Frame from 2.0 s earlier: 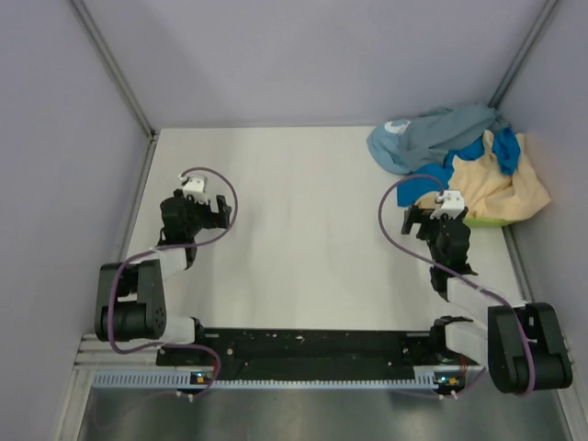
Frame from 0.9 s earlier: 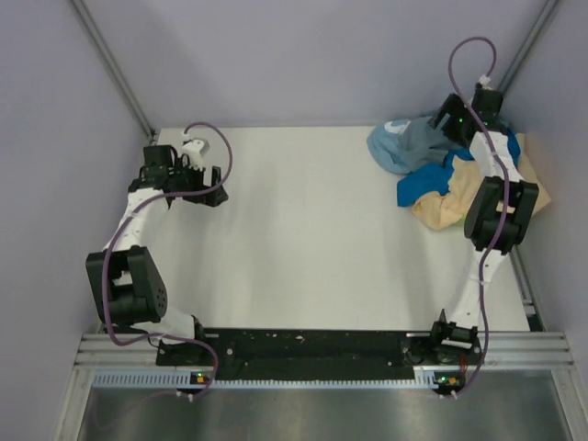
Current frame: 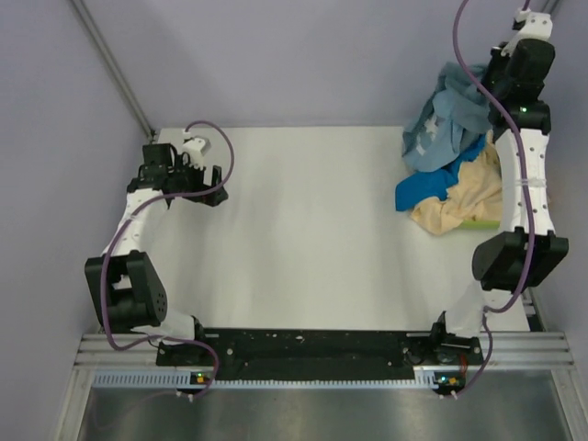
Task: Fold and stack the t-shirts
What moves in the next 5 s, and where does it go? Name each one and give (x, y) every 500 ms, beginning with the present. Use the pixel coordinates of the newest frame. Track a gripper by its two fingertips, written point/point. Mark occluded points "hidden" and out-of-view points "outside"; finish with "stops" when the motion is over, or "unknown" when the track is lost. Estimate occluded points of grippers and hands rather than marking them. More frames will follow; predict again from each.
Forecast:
light blue printed t-shirt: (439, 130) (378, 151) (296, 204) (304, 232) (334, 218) (393, 151) (410, 121) (337, 143) (157, 148) (241, 221) (270, 234)
grey-blue plain t-shirt: (467, 103) (378, 114) (285, 148) (297, 160) (348, 146) (450, 98) (509, 94) (475, 150) (467, 168) stops
robot's left gripper: (203, 187)/(227, 195) (196, 186)/(222, 194) (152, 160)/(184, 166) (220, 183)/(240, 198) (277, 266)/(279, 289) (295, 229)/(295, 229) (349, 175)/(349, 175) (320, 136)/(320, 136) (165, 59)/(165, 59) (319, 156)/(332, 179) (240, 168)/(257, 194)
robot's right gripper: (488, 71)/(489, 71) (412, 27)/(413, 26) (337, 47)/(338, 46) (339, 135)/(340, 135) (351, 112)/(352, 112) (430, 59)/(431, 59) (543, 40)/outside (455, 117)/(491, 120) (387, 97)/(422, 89) (381, 115)/(414, 111) (347, 184)/(374, 181)

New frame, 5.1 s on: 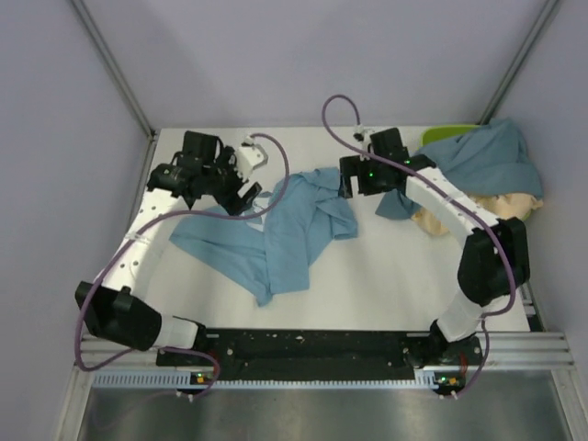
light blue printed t-shirt: (270, 234) (270, 234) (279, 222) (314, 185) (328, 161) (270, 161) (284, 141) (272, 191) stops
robot's left gripper: (236, 183)/(252, 207) (242, 264)/(253, 287) (269, 286)/(272, 311) (241, 213)/(241, 213) (172, 153)/(172, 153) (172, 107)/(172, 107) (180, 158)/(199, 170) (253, 223)/(263, 240) (251, 219)/(257, 226) (245, 222)/(245, 222) (211, 124)/(211, 124)
robot's right gripper: (341, 193)/(367, 189) (349, 225)/(349, 225) (358, 152)/(358, 152) (422, 117)/(423, 117) (473, 89)/(474, 89) (380, 45)/(381, 45) (354, 132)/(354, 132) (363, 194)/(364, 194) (366, 198)/(366, 198) (369, 197)/(369, 197) (371, 192)/(371, 192)

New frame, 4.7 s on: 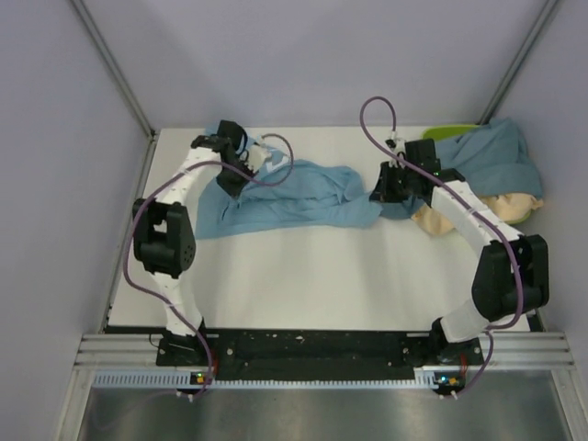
light blue printed t-shirt: (272, 193) (269, 196) (266, 197) (267, 193) (274, 170) (276, 139) (262, 135) (281, 111) (302, 138) (289, 209) (285, 216)
robot's left gripper: (236, 196)/(236, 196) (215, 94)/(235, 107) (211, 208)/(219, 229) (196, 221)/(203, 239) (168, 161)/(168, 161) (68, 104)/(68, 104) (117, 94)/(117, 94) (100, 50)/(100, 50) (149, 174)/(149, 174) (160, 270)/(160, 270) (165, 257)/(165, 257)
robot's right gripper: (371, 198)/(371, 198) (367, 190)/(367, 190) (364, 185)/(364, 185) (364, 186)/(364, 186) (387, 122)/(387, 122) (519, 71)/(520, 70) (409, 22)/(410, 22) (427, 4)/(427, 4) (410, 153)/(411, 153) (375, 253)/(376, 254) (359, 204)/(359, 204)

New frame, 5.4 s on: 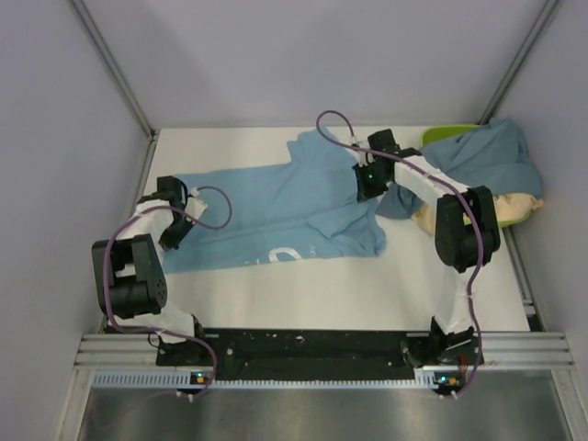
light blue printed t-shirt: (285, 213) (285, 212) (285, 212) (285, 213) (286, 220) (287, 229) stops
robot's left gripper: (167, 249)/(167, 249) (152, 226)/(165, 234) (158, 215)/(175, 228) (170, 260)/(182, 277) (168, 272)/(168, 272) (182, 208)/(189, 219) (331, 248)/(328, 266) (335, 253)/(334, 255) (331, 227)/(331, 227) (310, 213)/(312, 215) (313, 204)/(316, 209)
robot's right gripper: (359, 200)/(359, 200) (356, 194)/(357, 194) (357, 187)/(374, 186) (371, 243)/(384, 243) (387, 267)/(387, 267) (390, 241)/(396, 242) (375, 258)/(375, 258) (378, 263)/(378, 263) (378, 263)/(378, 263) (378, 263)/(378, 263) (377, 244)/(378, 245)

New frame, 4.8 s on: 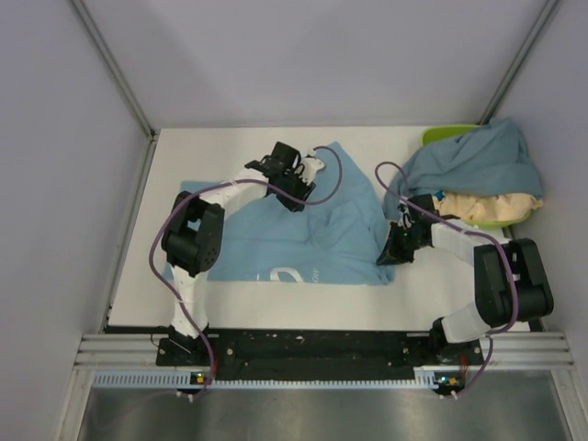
light blue printed t-shirt: (287, 229) (287, 229) (287, 229) (287, 229) (287, 229) (287, 229) (287, 229) (287, 230) (287, 237) (287, 255) (287, 267)
robot's left gripper: (299, 204)/(304, 209) (320, 211)/(325, 219) (312, 217)/(312, 217) (303, 213)/(309, 220) (250, 169)/(265, 178) (187, 218)/(202, 229) (165, 271)/(178, 289) (171, 267)/(180, 280) (171, 289)/(171, 289) (154, 301)/(160, 313) (137, 203)/(158, 219)
robot's right gripper: (378, 262)/(379, 262) (363, 205)/(364, 205) (357, 220)/(357, 221) (359, 220)/(359, 220) (361, 138)/(374, 141) (375, 202)/(394, 203) (381, 281)/(402, 284) (391, 285)/(392, 285) (388, 281)/(389, 281) (401, 305)/(413, 308) (375, 188)/(396, 190)

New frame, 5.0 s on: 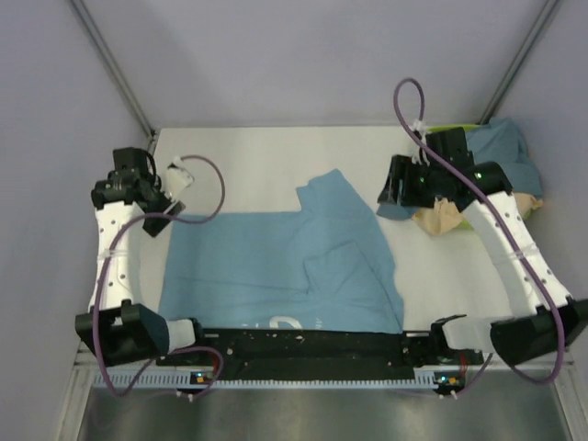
light blue printed t-shirt: (287, 267) (287, 267) (287, 267) (287, 267) (287, 268) (286, 272) (285, 286) stops
robot's left gripper: (137, 212)/(157, 230) (148, 209)/(170, 210) (154, 211)/(174, 213) (169, 215)/(186, 218) (176, 217)/(182, 218) (176, 223)/(176, 223) (171, 244)/(171, 244) (168, 256)/(168, 256) (165, 218)/(165, 218) (165, 252)/(165, 252) (153, 264)/(163, 277)
robot's right gripper: (380, 201)/(401, 203) (334, 163)/(349, 161) (330, 177)/(337, 174) (330, 180)/(331, 180) (329, 175)/(330, 175) (353, 202)/(353, 202) (384, 271)/(385, 271) (385, 289)/(385, 289) (378, 265)/(379, 265) (382, 297)/(382, 297) (376, 300)/(392, 301)

